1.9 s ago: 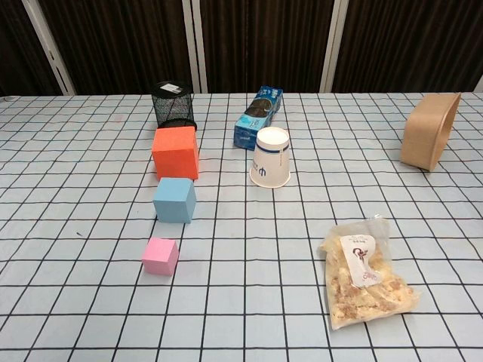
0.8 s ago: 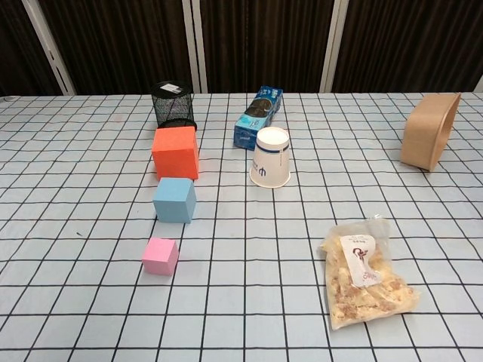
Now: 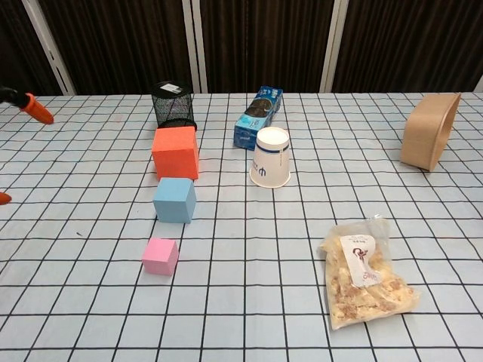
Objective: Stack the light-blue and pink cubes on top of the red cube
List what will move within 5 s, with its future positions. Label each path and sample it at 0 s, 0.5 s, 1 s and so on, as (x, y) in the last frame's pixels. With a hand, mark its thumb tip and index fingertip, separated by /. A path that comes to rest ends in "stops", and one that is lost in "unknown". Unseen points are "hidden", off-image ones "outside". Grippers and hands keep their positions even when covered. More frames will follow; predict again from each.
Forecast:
light-blue cube: (175, 200) (175, 200) (175, 200) (175, 200) (175, 200) (174, 202) (173, 202) (170, 201) (158, 167) (145, 129) (149, 115)
robot hand: (10, 199)/(51, 121) (88, 218)/(118, 162) (141, 208)/(160, 160) (157, 198)/(171, 158) (164, 213)/(178, 174) (171, 213)/(182, 183) (169, 212)/(179, 184) (166, 210)/(175, 183) (154, 175)/(160, 147) (144, 137)/(146, 110) (150, 122)/(148, 97)

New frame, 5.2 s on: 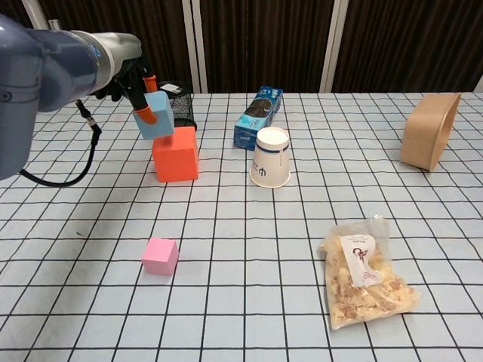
light-blue cube: (154, 115) (158, 114) (155, 108) (160, 119) (167, 123) (164, 122) (162, 123) (163, 125) stops
robot hand: (155, 121)/(152, 97) (159, 122)/(157, 96) (156, 115)/(155, 90) (162, 126)/(160, 102) (168, 130)/(167, 106) (166, 129)/(164, 105) (163, 130)/(162, 106) (165, 132)/(164, 108) (167, 133)/(167, 108) (166, 129)/(167, 103) (168, 118)/(173, 90)

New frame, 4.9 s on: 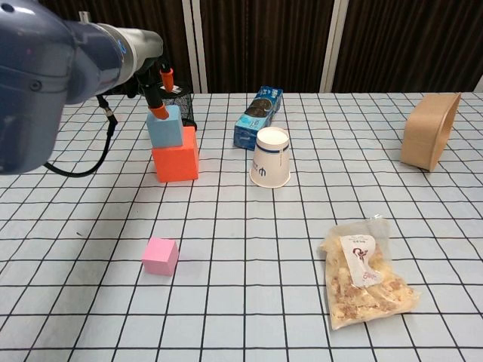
pink cube: (160, 256) (160, 256) (160, 256) (160, 256) (160, 256) (160, 256) (160, 256) (160, 256) (161, 256) (160, 246) (161, 156)
robot hand: (167, 118)/(169, 91) (173, 118)/(186, 84) (126, 207)/(146, 169) (137, 250)/(154, 217) (147, 265)/(162, 235) (149, 268)/(163, 238) (149, 266)/(163, 238) (152, 266)/(165, 240) (155, 265)/(166, 241) (153, 254)/(165, 231) (156, 162)/(160, 140)

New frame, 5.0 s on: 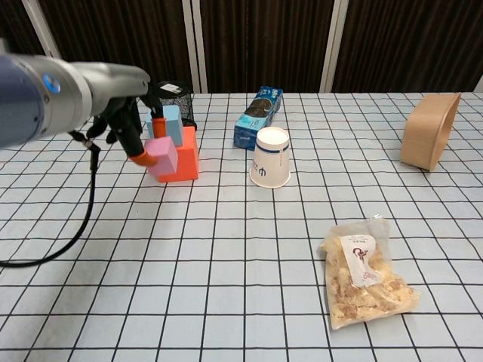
pink cube: (161, 156) (149, 106) (141, 90) (150, 92) (145, 95) (151, 97) (157, 98) (159, 101) stops
robot hand: (156, 162)/(160, 140) (146, 112)/(148, 92) (138, 96)/(140, 76) (147, 97)/(150, 78) (142, 100)/(144, 81) (149, 102)/(149, 84) (154, 103)/(155, 84) (156, 107)/(157, 88) (156, 108)/(157, 89) (156, 109)/(156, 88) (149, 95)/(150, 71)

